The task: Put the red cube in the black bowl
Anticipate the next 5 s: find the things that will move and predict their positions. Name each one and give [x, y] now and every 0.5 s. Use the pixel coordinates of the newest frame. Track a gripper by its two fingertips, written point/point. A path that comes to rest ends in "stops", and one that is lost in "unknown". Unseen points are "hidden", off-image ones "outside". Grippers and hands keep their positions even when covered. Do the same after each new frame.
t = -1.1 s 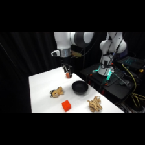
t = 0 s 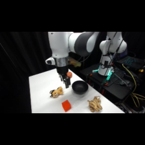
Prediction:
red cube: [66, 106] [66, 106] [66, 106] [66, 106] [66, 106] [67, 105] [67, 101] [68, 97] [72, 92] [76, 87] [80, 82]
gripper: [62, 81]/[67, 87] [60, 89]/[64, 98] [61, 97]/[65, 107] [64, 100]/[67, 110] [65, 101]/[69, 111] [66, 104]/[68, 110] [66, 103]/[68, 109] [68, 96]/[70, 101] [71, 88]/[73, 93] [75, 83]/[77, 87] [79, 81]/[81, 84]

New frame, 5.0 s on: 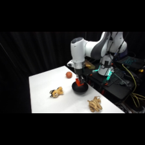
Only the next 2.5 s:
red cube: [80, 82] [79, 85] [79, 87] stops
gripper: [79, 81]/[81, 84] [78, 82]/[79, 85] [77, 83]/[79, 88] [77, 82]/[79, 88] [75, 77]/[78, 83] [72, 70]/[75, 75]

